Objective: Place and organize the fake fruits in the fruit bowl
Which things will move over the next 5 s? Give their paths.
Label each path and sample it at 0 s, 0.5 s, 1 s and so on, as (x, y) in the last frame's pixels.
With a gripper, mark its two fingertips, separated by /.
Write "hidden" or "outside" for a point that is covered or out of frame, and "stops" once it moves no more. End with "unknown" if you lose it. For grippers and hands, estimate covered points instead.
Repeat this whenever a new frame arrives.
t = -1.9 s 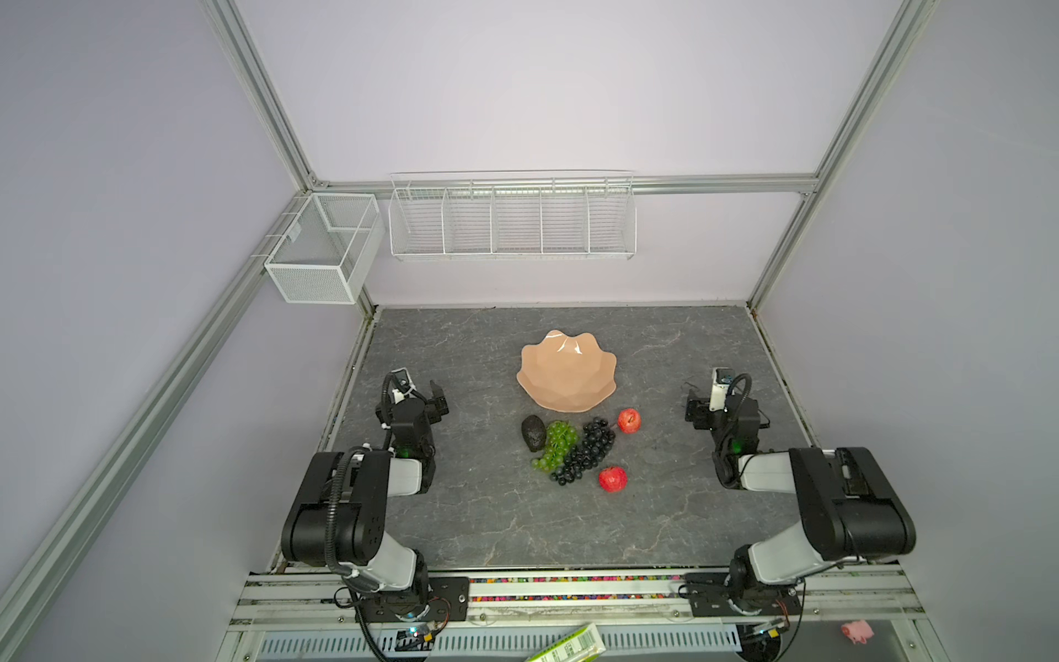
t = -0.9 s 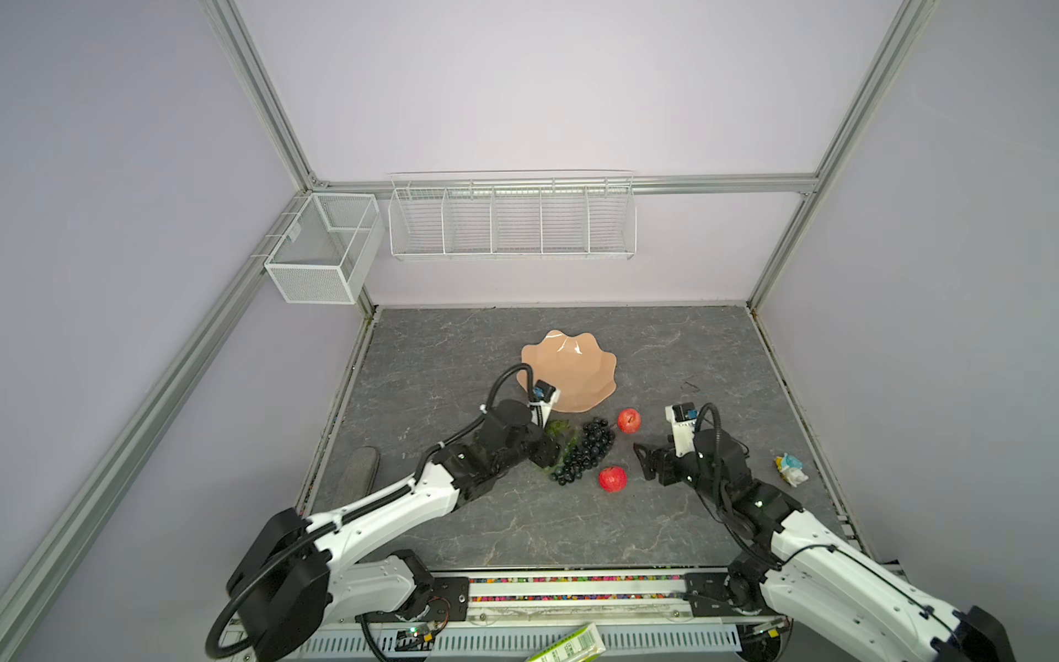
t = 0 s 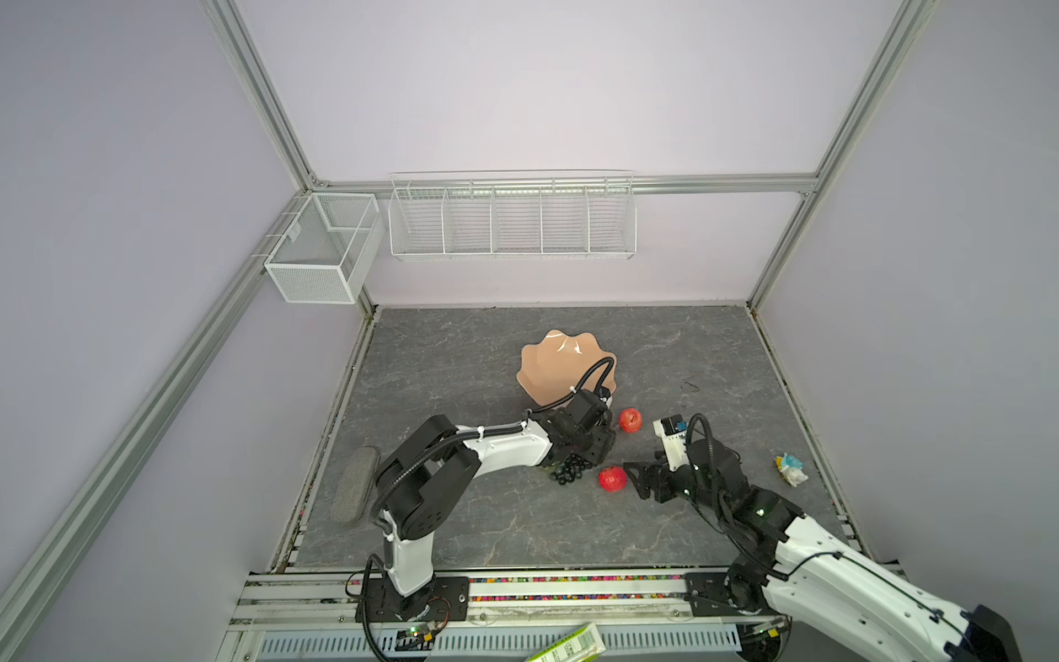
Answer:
dark grape bunch: (584, 450) (585, 452) (593, 445) (590, 414) (574, 375) (563, 367) stops
bright red apple: (612, 478) (610, 482) (589, 493) (568, 484) (567, 474) stops
left gripper: (581, 435)/(611, 452) (586, 439)/(607, 452) (590, 433)/(606, 444) (581, 400)/(597, 409) (568, 361)/(586, 369) (558, 355)/(576, 362) (548, 357)/(579, 367) (543, 381)/(572, 395) (544, 421)/(571, 435) (545, 441)/(573, 454) (551, 444)/(572, 454)
right gripper: (624, 465)/(642, 495) (626, 464)/(644, 494) (627, 459)/(645, 491) (622, 455)/(641, 486) (616, 449)/(635, 481) (608, 443)/(628, 475) (610, 441)/(630, 472) (616, 448)/(636, 481) (616, 456)/(636, 488) stops

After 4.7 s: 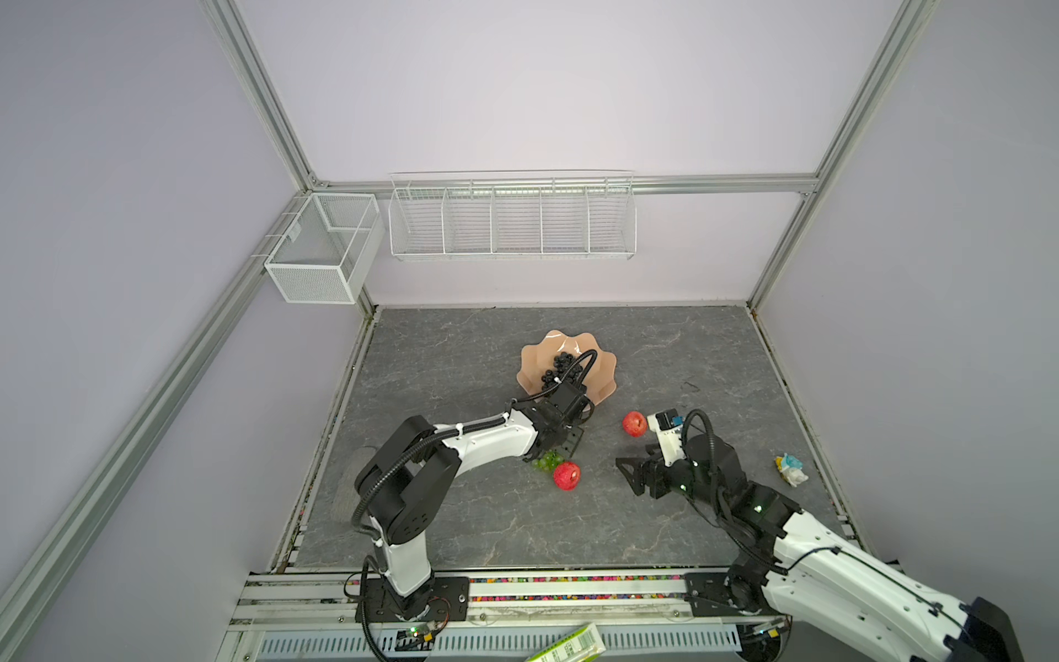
green grape bunch: (556, 445) (558, 447) (558, 452) (567, 429) (586, 385) (585, 374) stops
left gripper: (546, 442)/(574, 455) (554, 445)/(571, 453) (554, 445)/(571, 453) (561, 421)/(578, 429) (581, 377)/(599, 384) (580, 369)/(598, 375) (573, 363)/(601, 374) (527, 404)/(557, 412) (515, 438)/(543, 445) (521, 439)/(544, 445) (548, 404)/(573, 411)
right gripper: (616, 460)/(635, 492) (616, 460)/(635, 493) (614, 460)/(635, 493) (612, 456)/(634, 490) (612, 451)/(634, 485) (615, 450)/(635, 485) (616, 450)/(637, 485) (609, 455)/(631, 486) (583, 461)/(607, 490) (579, 457)/(604, 488) (603, 445)/(623, 475)

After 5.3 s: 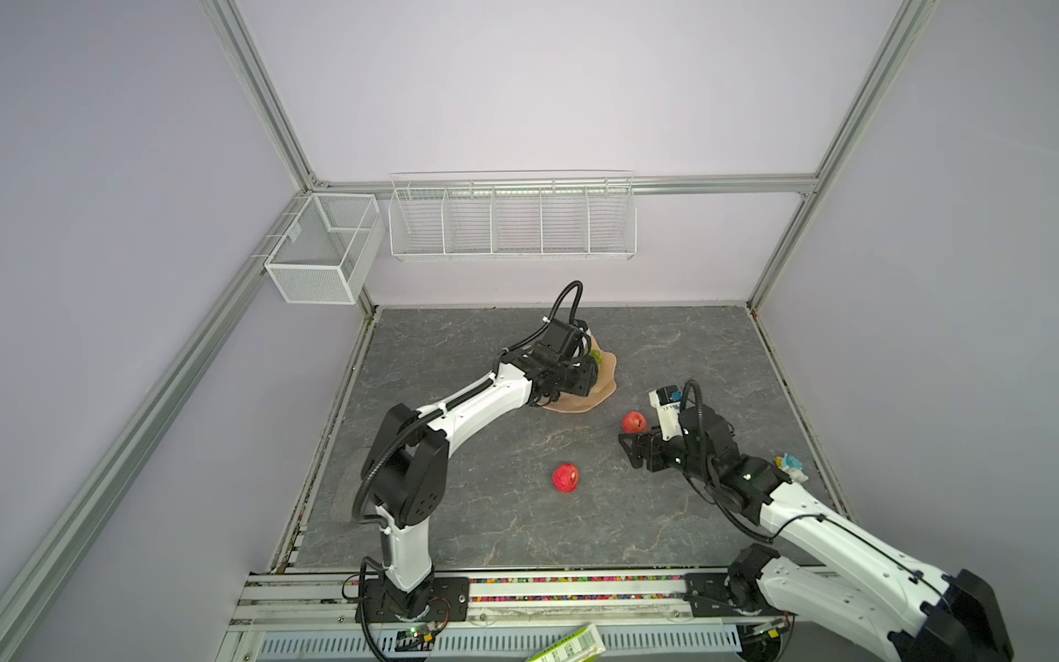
bright red apple: (566, 477) (566, 477) (566, 477) (566, 477) (566, 477) (567, 479) (562, 478) (534, 463) hidden hidden hidden
left gripper: (566, 382)/(591, 389) (576, 382)/(601, 388) (576, 381)/(606, 388) (553, 424)/(582, 434) (548, 462)/(577, 470) (549, 470)/(579, 478) (545, 464)/(574, 472) (535, 452)/(565, 461) (522, 453)/(553, 463) (515, 459)/(544, 468) (513, 417)/(539, 423)
right gripper: (619, 437)/(635, 467) (618, 441)/(636, 470) (619, 442)/(637, 472) (615, 451)/(636, 481) (605, 465)/(629, 495) (603, 465)/(628, 496) (604, 463)/(628, 495) (602, 462)/(625, 494) (598, 462)/(620, 492) (596, 462)/(617, 492) (584, 438)/(606, 467)

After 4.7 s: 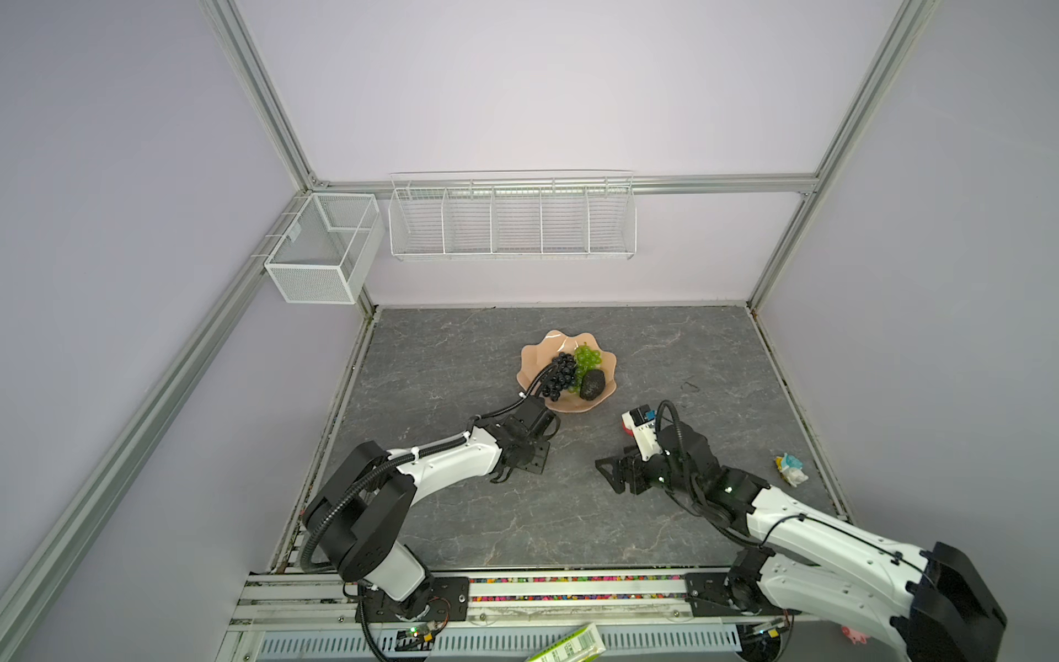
left gripper: (516, 460)/(543, 468) (511, 387)/(536, 392) (529, 357)/(554, 362) (528, 360)/(556, 366) (550, 373)/(583, 383) (606, 406)/(633, 420) (620, 425)/(644, 440) (623, 429)/(645, 444) (624, 425)/(645, 439) (624, 413)/(645, 426) (571, 355)/(595, 363)
right gripper: (596, 462)/(617, 492) (576, 422)/(599, 450) (571, 419)/(594, 444) (581, 419)/(605, 446) (606, 429)/(628, 457) (643, 446)/(660, 476) (654, 460)/(672, 492) (654, 460)/(672, 491) (653, 458)/(671, 489) (651, 456)/(667, 486) (626, 421)/(646, 449)

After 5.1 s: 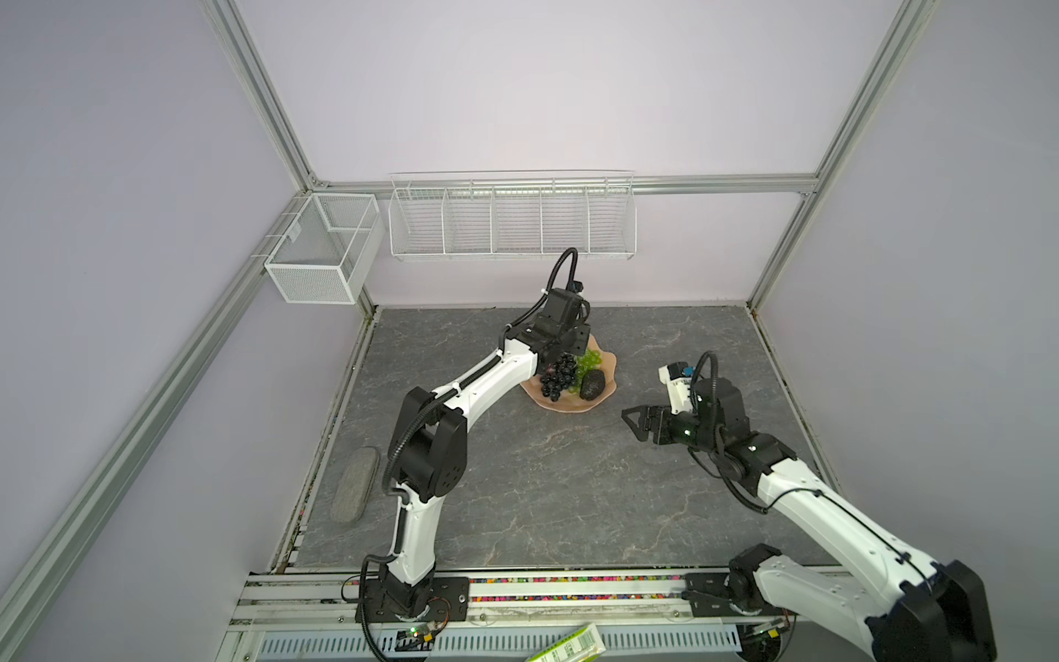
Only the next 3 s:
left gripper: (558, 341)/(582, 348) (547, 346)/(573, 353) (542, 347)/(575, 355) (517, 351)/(550, 359) (422, 376)/(458, 380) (397, 394)/(439, 392) (397, 384)/(439, 382)
right gripper: (620, 412)/(640, 440) (611, 410)/(630, 435) (611, 409)/(631, 433) (629, 401)/(645, 427) (691, 388)/(696, 407) (693, 409)/(725, 409) (690, 392)/(730, 392)

